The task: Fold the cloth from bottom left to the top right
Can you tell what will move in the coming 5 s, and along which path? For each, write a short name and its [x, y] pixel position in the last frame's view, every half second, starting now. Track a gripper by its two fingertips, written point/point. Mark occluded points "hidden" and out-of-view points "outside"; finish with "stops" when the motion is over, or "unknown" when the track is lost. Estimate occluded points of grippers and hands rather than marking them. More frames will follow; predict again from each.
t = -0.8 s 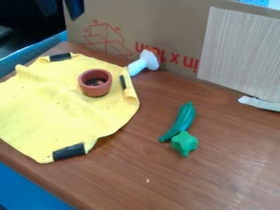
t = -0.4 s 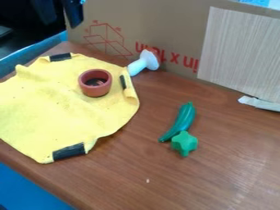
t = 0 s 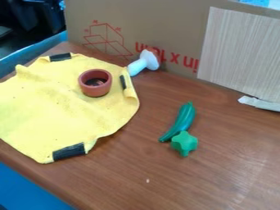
black robot gripper: [56, 32]/[29, 30] [27, 47]/[2, 44] [11, 72]/[1, 69] [1, 89]/[0, 85] outside outside outside outside outside outside outside

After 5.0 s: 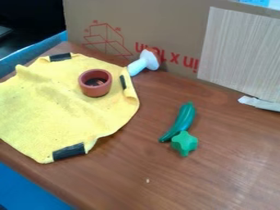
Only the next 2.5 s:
yellow cloth: [60, 104] [61, 104] [63, 104] [73, 103] [84, 98] [93, 94]
black robot gripper: outside outside outside [30, 69]/[24, 72] [73, 57]/[67, 59] [107, 47]/[101, 50]

